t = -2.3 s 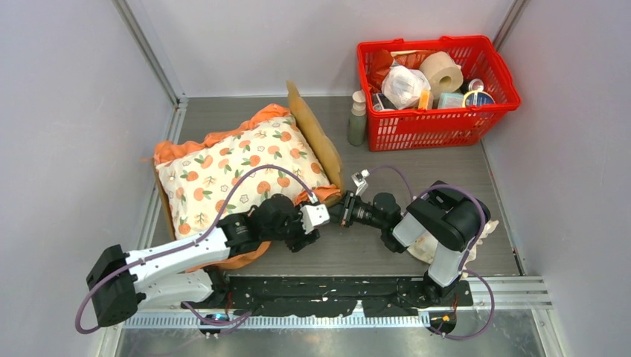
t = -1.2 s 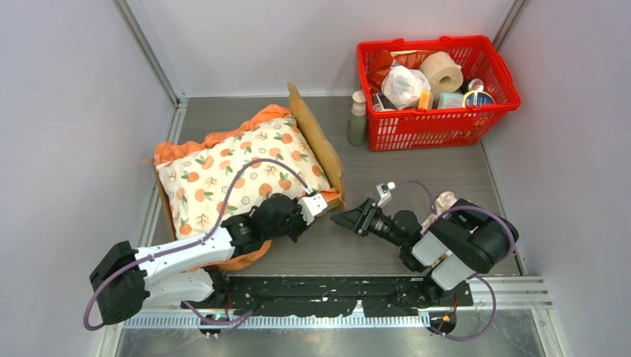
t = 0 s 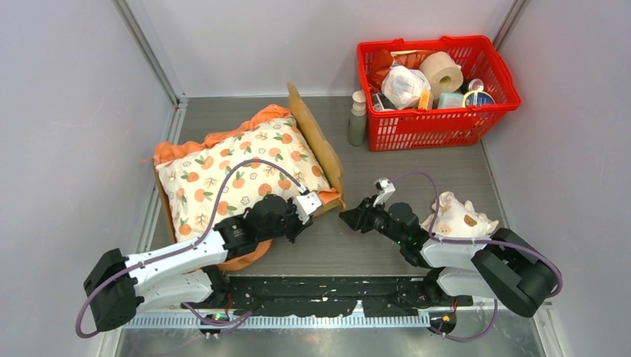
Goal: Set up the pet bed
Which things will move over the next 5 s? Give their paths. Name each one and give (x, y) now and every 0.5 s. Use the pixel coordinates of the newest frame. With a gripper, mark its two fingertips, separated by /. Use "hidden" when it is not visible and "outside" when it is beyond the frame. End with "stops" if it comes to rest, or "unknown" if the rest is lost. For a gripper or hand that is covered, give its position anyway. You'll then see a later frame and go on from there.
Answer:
robot's left gripper: (312, 221)/(313, 221) (314, 220)/(314, 220) (313, 221)/(313, 221) (311, 218)/(311, 218) (308, 231)/(308, 231) (313, 234)/(313, 234) (314, 231)/(314, 231) (311, 224)/(311, 224) stops
robot's right gripper: (340, 214)/(344, 213) (325, 220)/(325, 220) (316, 222)/(316, 222) (315, 226)/(315, 226) (322, 208)/(323, 207) (317, 205)/(317, 205) (312, 217)/(312, 217) (318, 226)/(324, 222) (318, 232)/(328, 227) (309, 226)/(320, 221) (319, 229)/(319, 229)

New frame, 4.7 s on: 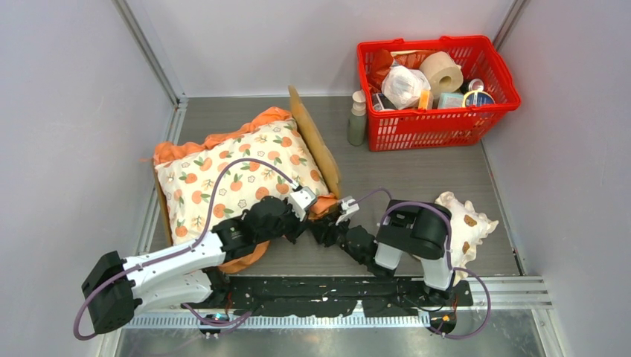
robot's right gripper: (308, 224)/(314, 221) (322, 229)/(323, 229) (320, 229)/(321, 229) (330, 218)/(330, 218) (332, 218)/(333, 218) (325, 231)/(331, 229) (328, 226)/(334, 214) (338, 230)/(340, 218) (336, 241)/(329, 235) (324, 235)/(316, 230) (315, 229)/(314, 228)

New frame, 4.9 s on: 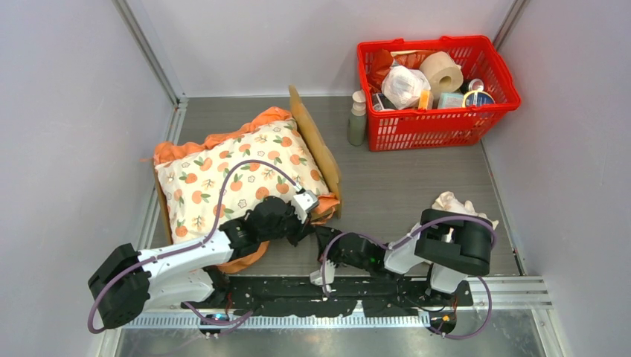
robot's right gripper: (315, 228)/(314, 228) (314, 234)/(314, 233) (324, 233)/(324, 232) (330, 224)/(331, 224) (335, 213)/(335, 212) (325, 218)/(325, 218) (324, 213)/(325, 212) (319, 216)/(320, 216) (318, 215)/(319, 214) stops

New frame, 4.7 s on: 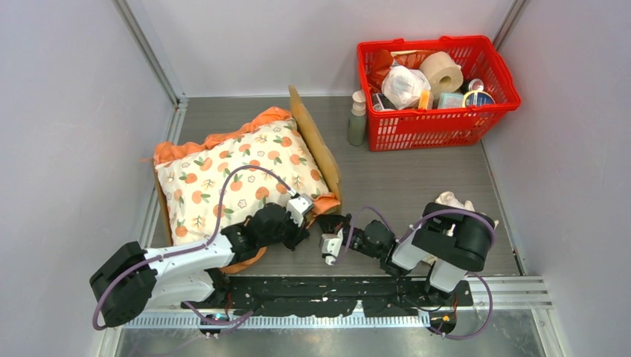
robot's left gripper: (308, 232)/(309, 232) (300, 226)/(308, 235) (302, 207)/(307, 213) (304, 217)/(307, 225) (306, 213)/(307, 221) (306, 207)/(307, 215) (308, 212)/(309, 216) (310, 213)/(311, 215) stops
robot's right gripper: (315, 214)/(315, 213) (315, 214)/(315, 214) (314, 215)/(315, 214) (314, 216)/(314, 215) (313, 215)/(313, 214) (313, 214)/(313, 214) (313, 213)/(313, 213) (313, 213)/(313, 213) (317, 215)/(322, 202) (321, 224)/(329, 215) (302, 236)/(312, 229)

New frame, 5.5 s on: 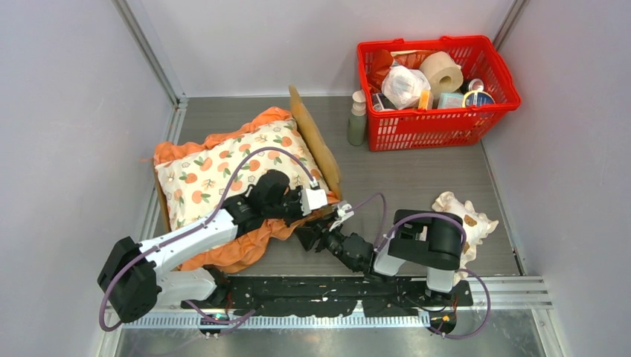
small cream frilled pillow: (452, 233) (452, 233) (452, 233) (452, 233) (452, 233) (452, 233) (452, 233) (452, 233) (452, 233) (450, 234) (453, 205)
robot's left gripper: (311, 211)/(311, 211) (312, 209)/(312, 209) (309, 204)/(309, 204) (305, 195)/(305, 195) (295, 191)/(295, 191) (286, 184)/(286, 184) (292, 187)/(300, 198) (295, 179)/(304, 190) (318, 212)/(325, 221) (266, 154)/(298, 172) (208, 185)/(242, 187)
robot's right gripper: (294, 228)/(305, 222) (293, 228)/(300, 224) (322, 230)/(323, 230) (343, 218)/(344, 218) (353, 213)/(353, 213) (357, 212)/(358, 212) (353, 214)/(360, 214) (353, 203)/(368, 204) (397, 185)/(422, 193) (438, 199)/(464, 217) (442, 217)/(458, 229)

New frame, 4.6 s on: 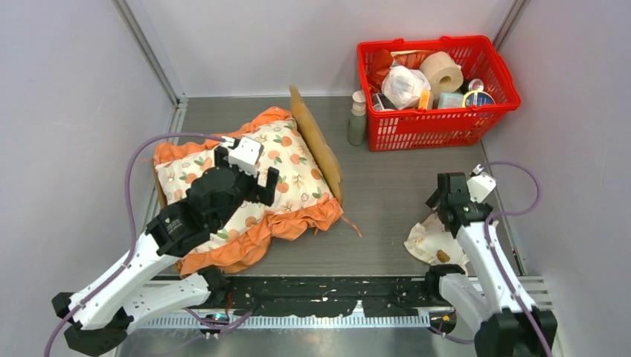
small cream frilled pillow: (450, 235) (454, 193) (448, 153) (361, 132) (281, 146) (290, 160) stops
robot's left gripper: (245, 162)/(278, 176) (199, 187)/(233, 185) (187, 190)/(220, 181) (160, 202)/(194, 188) (143, 228)/(170, 203) (146, 225)/(172, 202) (152, 222)/(177, 200) (153, 219)/(178, 197) (152, 210)/(177, 188) (161, 168)/(194, 152) (248, 169)/(272, 182)
robot's right gripper: (439, 206)/(464, 224) (450, 220)/(452, 221) (460, 145)/(461, 146) (357, 122)/(358, 121) (274, 135)/(275, 135) (284, 142)/(285, 141) (292, 134)/(293, 134) (283, 143)/(296, 135) (279, 148)/(291, 140) (275, 146)/(300, 128) (357, 149)/(389, 138)

